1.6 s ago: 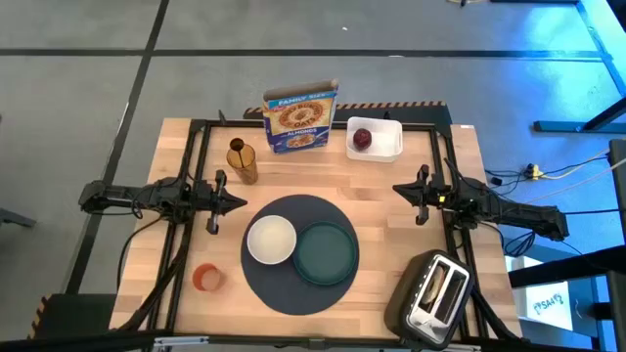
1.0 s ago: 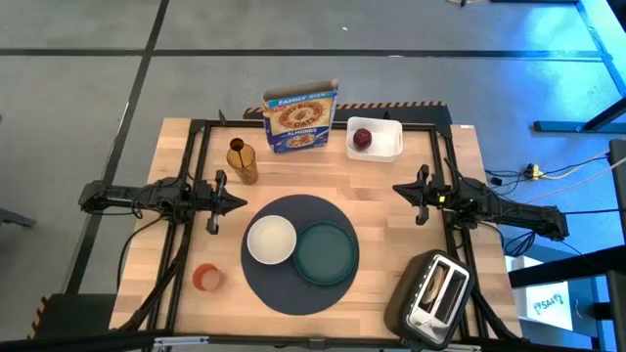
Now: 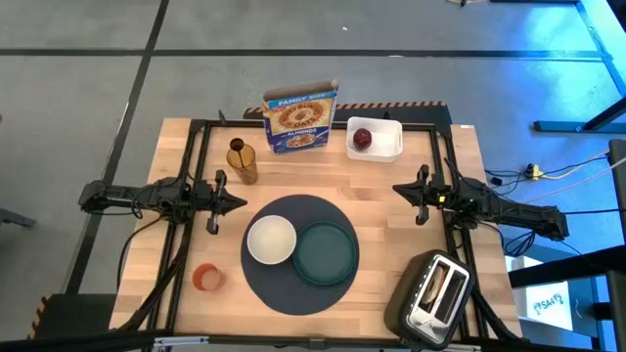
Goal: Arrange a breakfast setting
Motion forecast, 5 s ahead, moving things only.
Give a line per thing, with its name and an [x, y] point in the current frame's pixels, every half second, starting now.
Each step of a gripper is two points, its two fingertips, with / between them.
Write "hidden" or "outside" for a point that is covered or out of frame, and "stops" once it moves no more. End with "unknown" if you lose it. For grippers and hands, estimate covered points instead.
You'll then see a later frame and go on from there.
cereal box: [299, 118] [299, 118] [299, 118] [299, 118] [299, 118] [299, 118] [299, 118] [299, 118] [305, 122] [313, 127] [319, 132]
robot's left gripper: [247, 203]/[247, 203] [247, 203]/[247, 203] [247, 193]/[247, 193] [245, 199]/[245, 199] [242, 187]/[242, 187] [255, 174]/[256, 179] [254, 138]/[261, 147] [250, 105]/[264, 122] [271, 110]/[279, 123] [283, 119]/[283, 119] [294, 131]/[294, 131]
robot's right gripper: [393, 188]/[393, 188] [394, 184]/[394, 184] [405, 167]/[405, 167] [409, 157]/[409, 157] [403, 160]/[403, 159] [387, 149]/[392, 145] [372, 139]/[378, 133] [369, 139]/[374, 133] [367, 142]/[373, 135] [357, 133]/[362, 125] [345, 119]/[349, 105]

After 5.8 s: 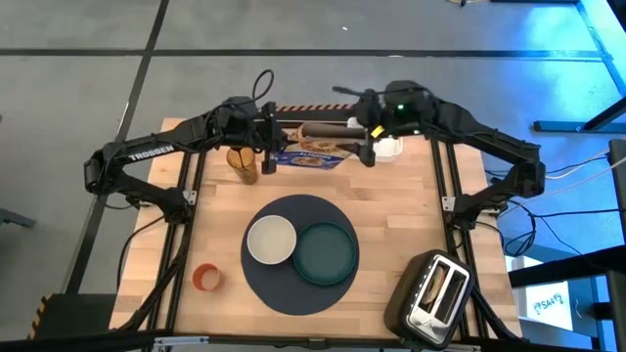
cereal box: [318, 144] [318, 149] [320, 147] [327, 144] [333, 140] [329, 140] [271, 196] [268, 176] [274, 179] stops
robot's left gripper: [298, 142]/[298, 142] [299, 150]/[299, 150] [300, 144]/[300, 146] [282, 131]/[285, 150] [294, 142]/[296, 163] [284, 162]/[284, 163] [217, 178]/[217, 179] [218, 150]/[218, 151] [239, 142]/[239, 143] [252, 140]/[252, 140] [253, 138]/[252, 138]
robot's right gripper: [335, 147]/[338, 119] [332, 143]/[332, 141] [333, 140]/[333, 140] [350, 122]/[350, 122] [351, 119]/[351, 118] [354, 110]/[354, 109] [365, 84]/[373, 71] [362, 91]/[371, 78] [361, 96]/[369, 86] [347, 150]/[354, 140] [305, 200]/[310, 191]

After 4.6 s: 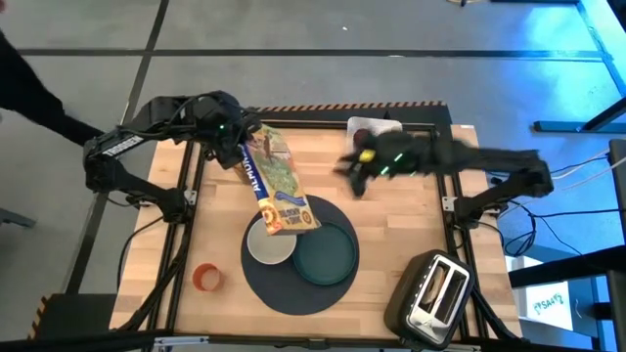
cereal box: [276, 181] [273, 182] [265, 185] [260, 193] [257, 191] [255, 191] [257, 193] [261, 197] stops
robot's left gripper: [252, 138]/[251, 139] [254, 139]/[253, 139] [247, 137]/[246, 138] [246, 147]/[245, 147] [247, 148]/[246, 148] [248, 154]/[247, 154] [251, 157]/[250, 156] [254, 165]/[254, 165] stops
robot's right gripper: [333, 171]/[339, 162] [302, 202]/[307, 193] [288, 213]/[292, 204] [282, 219]/[286, 210] [282, 216]/[285, 207] [272, 211]/[274, 202] [276, 212]/[280, 202] stops

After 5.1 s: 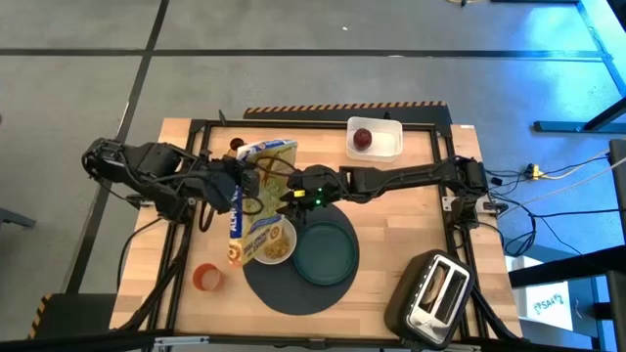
cereal box: [261, 199] [259, 200] [256, 198] [254, 195] [254, 192] [254, 191] [256, 190] [268, 185] [285, 159] [293, 99] [292, 68]
robot's left gripper: [255, 165]/[254, 165] [253, 165]/[253, 165] [249, 161]/[248, 161] [244, 153]/[243, 153] [243, 150]/[242, 150] [239, 148]/[239, 148] [236, 146]/[235, 146] [240, 142]/[239, 143] [247, 132]/[247, 132] [262, 116]/[262, 116] [290, 111]/[290, 111]
robot's right gripper: [276, 210]/[280, 201] [277, 211]/[281, 201] [277, 212]/[281, 202] [277, 212]/[281, 202] [277, 214]/[281, 204] [276, 203]/[280, 193] [280, 176]/[284, 166] [284, 169]/[288, 159] [338, 117]/[340, 100] [393, 90]/[401, 60] [379, 100]/[387, 68]

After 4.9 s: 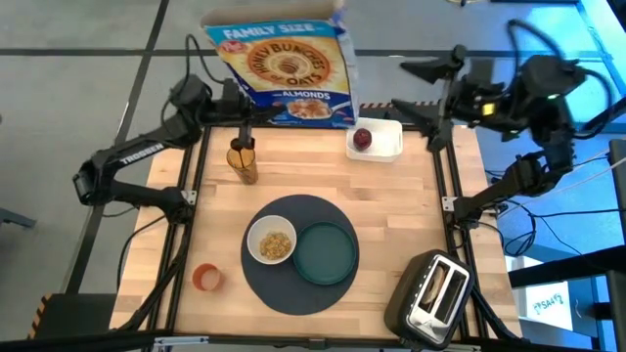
cereal box: [290, 66] [300, 78] [311, 90] [311, 99] [297, 107] [290, 121] [291, 128] stops
robot's left gripper: [285, 106]/[285, 106] [304, 120]/[304, 120] [305, 127]/[305, 128] [280, 102]/[282, 109] [245, 109]/[250, 119] [239, 122]/[244, 131] [237, 120]/[243, 130] [248, 127]/[254, 136] [250, 125]/[255, 135] [255, 153]/[257, 165] [269, 187]/[271, 199]
robot's right gripper: [391, 98]/[399, 66] [368, 87]/[370, 59] [343, 80]/[345, 68] [337, 68]/[337, 68] [299, 85]/[299, 85] [285, 104]/[285, 104] [300, 112]/[300, 112] [305, 114]/[306, 108] [308, 109]/[311, 96] [318, 86]/[321, 74] [347, 134]/[355, 122]

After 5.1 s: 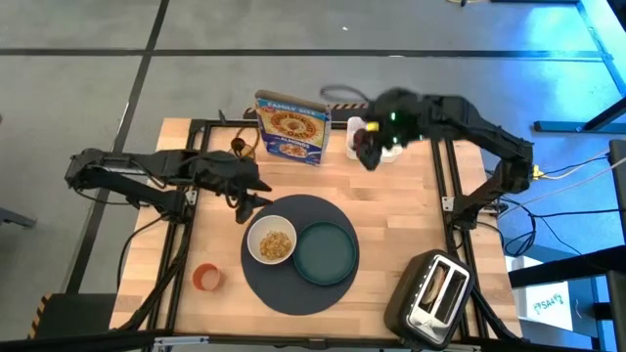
bagel half: [433, 286] [433, 286] [433, 286] [433, 286] [433, 286] [433, 286] [424, 288] [402, 266] [372, 228] [352, 211] [349, 221]
robot's left gripper: [271, 191]/[272, 203] [298, 206]/[296, 219] [307, 199]/[307, 211] [305, 200]/[306, 213] [305, 194]/[306, 207] [305, 193]/[305, 207] [307, 197]/[307, 211] [334, 214]/[331, 226] [346, 203]/[340, 215] [346, 197]/[345, 200] [321, 226]/[322, 226]
robot's right gripper: [352, 147]/[360, 136] [388, 228]/[401, 221] [428, 284]/[444, 282] [435, 286]/[447, 284] [438, 286]/[448, 285] [441, 287]/[441, 287] [435, 283]/[436, 283] [416, 261]/[416, 261] [379, 213]/[379, 213] [371, 200]/[371, 200] [372, 198]/[378, 186]

